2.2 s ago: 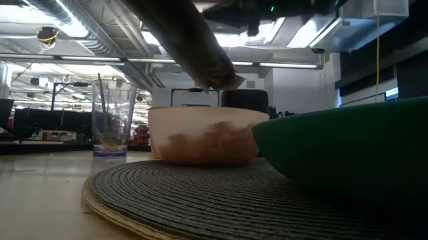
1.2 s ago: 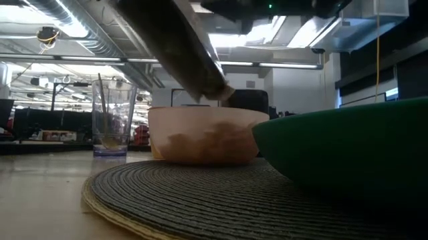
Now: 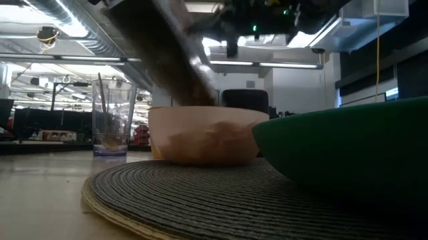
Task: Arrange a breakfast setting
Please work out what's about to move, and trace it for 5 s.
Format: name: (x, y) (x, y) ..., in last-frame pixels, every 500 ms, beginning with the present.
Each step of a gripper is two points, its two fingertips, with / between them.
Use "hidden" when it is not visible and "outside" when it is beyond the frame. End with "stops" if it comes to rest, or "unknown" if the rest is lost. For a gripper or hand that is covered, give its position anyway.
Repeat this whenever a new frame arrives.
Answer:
light blue cinnamon cereal bag: (164, 45) (167, 43) (172, 43) (169, 47) (172, 42) (176, 38) (178, 35) (179, 35) (183, 63) (176, 76) (169, 89)
robot's left gripper: outside outside outside/(165, 1) (167, 1)/(165, 3) outside (150, 7)/(148, 8) (140, 14)/(139, 15) (146, 18)/(146, 19) (153, 64)/(152, 64) (139, 95)/(139, 95) (135, 97)/(134, 97)
robot's right gripper: (192, 25)/(193, 23) (210, 4)/(210, 2) (238, 10)/(237, 9) outside (302, 4)/(301, 4) (304, 2)/(303, 2) stops

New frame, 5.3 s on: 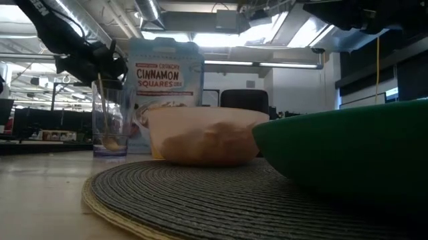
robot's left gripper: (137, 109)/(136, 109) (135, 111)/(134, 112) (129, 103)/(130, 106) (118, 102)/(119, 108) (118, 104)/(118, 107) (120, 104)/(120, 104) (129, 99)/(129, 99) (135, 101)/(135, 101) (138, 100)/(138, 100) (127, 100)/(127, 100) (122, 97)/(122, 97)
robot's right gripper: (307, 4)/(304, 4) (307, 5)/(304, 4) (307, 6)/(304, 6) (279, 27)/(278, 27) (224, 51)/(224, 51) (210, 79)/(210, 78) (205, 86)/(206, 85) (203, 84)/(203, 82) (202, 82)/(202, 81) (204, 84)/(204, 83) (202, 79)/(202, 78)

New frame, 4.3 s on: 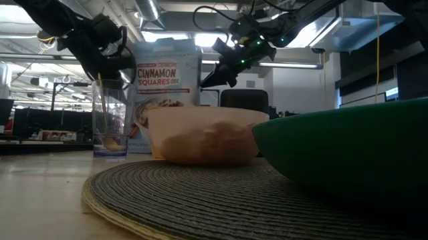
robot's left gripper: (130, 102)/(130, 102) (121, 98)/(121, 98) (121, 98)/(121, 98) (119, 97)/(119, 97) (119, 97)/(119, 97) (112, 73)/(112, 73) outside outside outside outside outside
robot's right gripper: (202, 83)/(203, 82) (204, 83)/(204, 82) (203, 78)/(203, 77) (204, 79)/(205, 78) (203, 72)/(204, 71) (221, 74)/(220, 72) (238, 87)/(234, 85) (241, 87)/(237, 84) (234, 94)/(233, 93) (234, 80)/(234, 80) (245, 45)/(245, 45)

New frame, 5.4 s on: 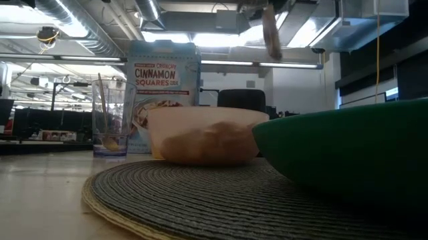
robot's right gripper: (270, 16)/(270, 15) outside (415, 20)/(415, 20) outside outside outside (345, 68)/(342, 69) (295, 49)/(295, 49) (286, 14)/(286, 13) (293, 23)/(294, 22) (296, 74)/(308, 67)

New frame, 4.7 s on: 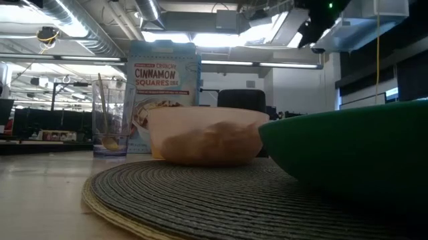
robot's right gripper: (298, 48)/(302, 44) (300, 86)/(313, 82) (286, 83)/(294, 89) (286, 83)/(294, 89) (288, 82)/(307, 92) (318, 90)/(342, 94) (318, 92)/(342, 97) (311, 104)/(339, 110) (306, 123)/(339, 129) (307, 135)/(341, 139) (316, 135)/(331, 137)

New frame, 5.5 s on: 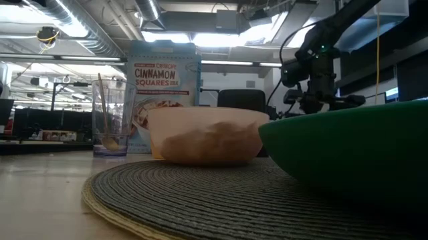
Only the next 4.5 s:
red apple: hidden hidden (301, 108) (296, 104) (294, 100) (289, 84) (300, 57) (324, 40) (366, 39) (403, 28)
robot's right gripper: (314, 132)/(327, 133) (312, 120)/(322, 121) (296, 100)/(305, 100) (289, 94)/(301, 93) (287, 94)/(298, 91) (281, 81)/(292, 78) (300, 48)/(313, 48) (325, 20)/(335, 30) (385, 13)/(383, 30) outside

